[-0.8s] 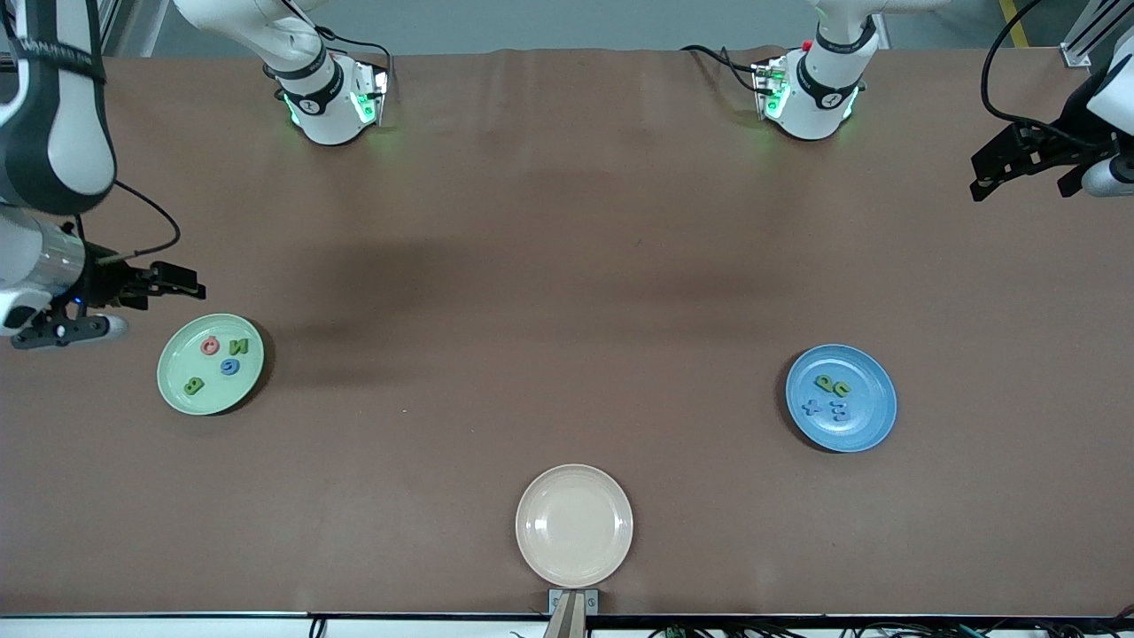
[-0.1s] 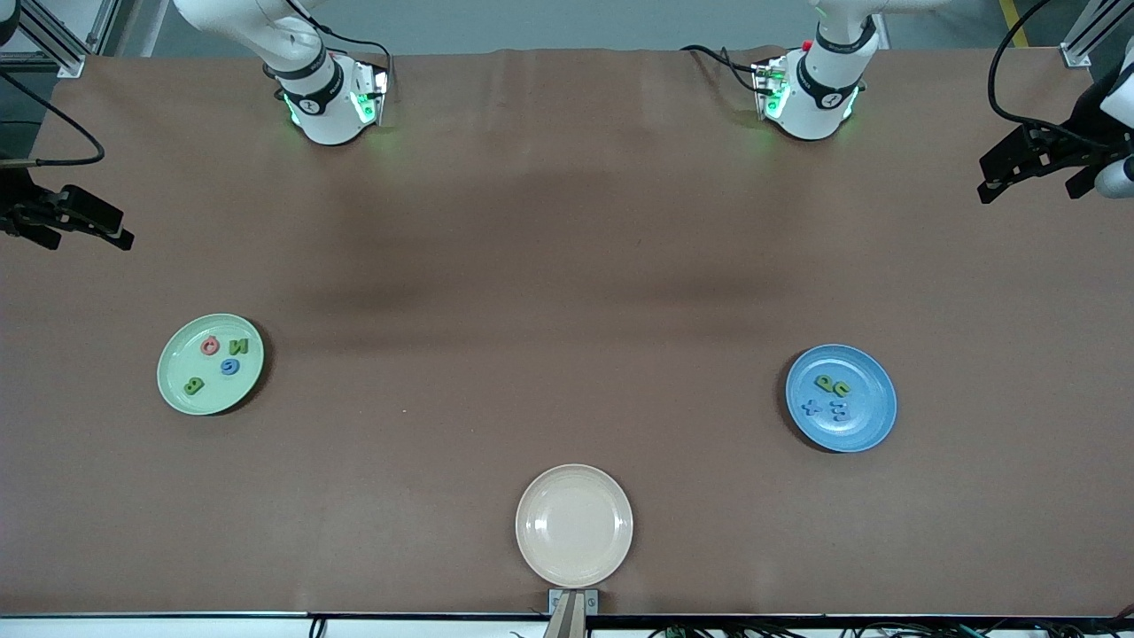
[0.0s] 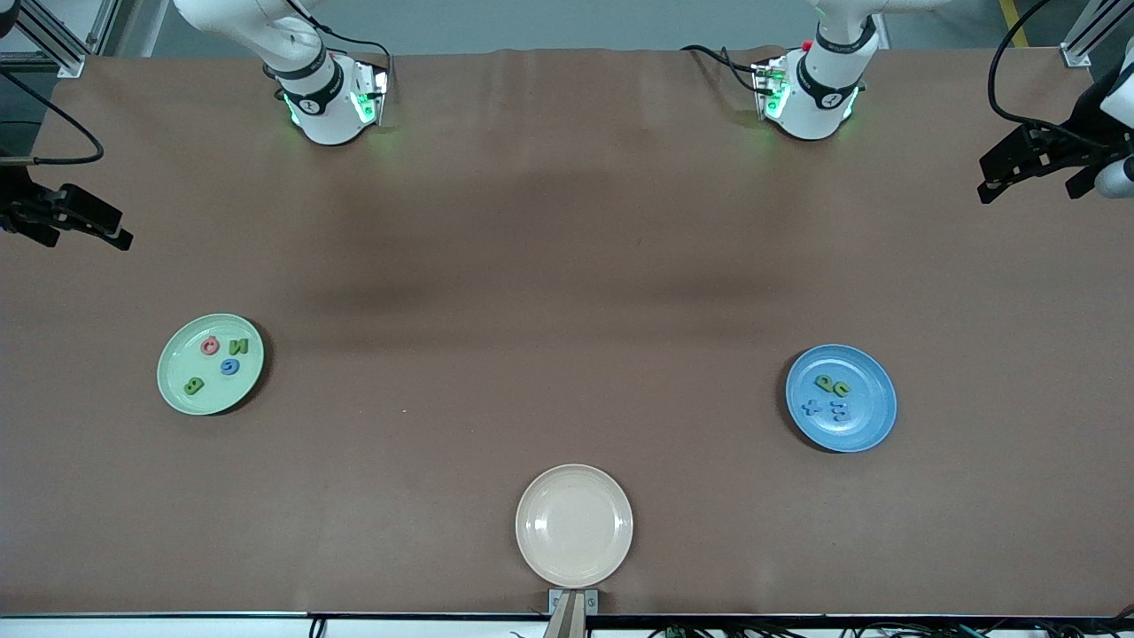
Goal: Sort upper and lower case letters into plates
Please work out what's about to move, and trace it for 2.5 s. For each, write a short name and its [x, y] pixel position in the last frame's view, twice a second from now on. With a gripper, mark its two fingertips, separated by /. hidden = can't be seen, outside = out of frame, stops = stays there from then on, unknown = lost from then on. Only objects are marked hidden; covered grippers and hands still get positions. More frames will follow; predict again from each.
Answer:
robot's right gripper: [61, 242]/[128, 244] [36, 239]/[104, 246] [35, 242]/[103, 250] [38, 253]/[108, 261] [35, 253]/[106, 260] [28, 252]/[99, 260]

